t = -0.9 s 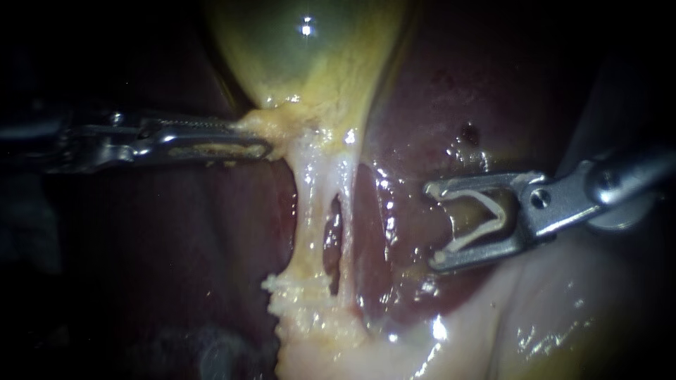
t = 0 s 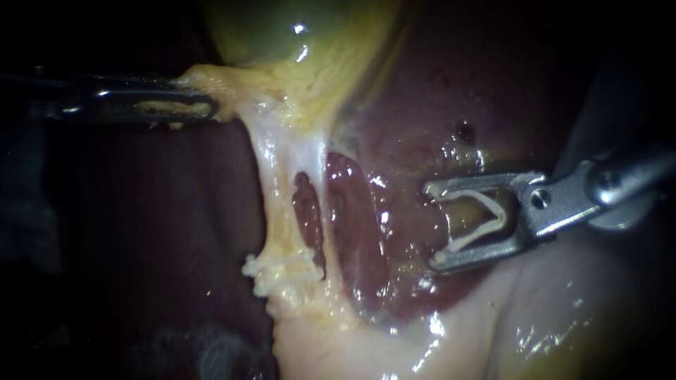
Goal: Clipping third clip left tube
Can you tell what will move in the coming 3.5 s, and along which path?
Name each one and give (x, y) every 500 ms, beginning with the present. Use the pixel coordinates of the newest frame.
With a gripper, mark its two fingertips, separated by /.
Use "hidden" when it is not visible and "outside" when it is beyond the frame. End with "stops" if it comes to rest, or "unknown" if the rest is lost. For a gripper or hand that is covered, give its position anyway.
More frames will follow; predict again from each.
white surgical clip: (469, 223) (396, 225) (352, 224) (328, 220) (295, 216) (275, 214) (260, 214) (256, 216)
left gripper: (214, 97)/(215, 112) (220, 101)/(221, 116) (223, 105)/(223, 121) (224, 109)/(223, 124) (224, 113)/(223, 128) stops
right gripper: (427, 189)/(433, 264) (359, 195)/(353, 263) (322, 196)/(308, 258) (305, 194)/(286, 249) (278, 192)/(255, 241) (247, 191)/(233, 240) (225, 190)/(218, 241) (220, 191)/(213, 244)

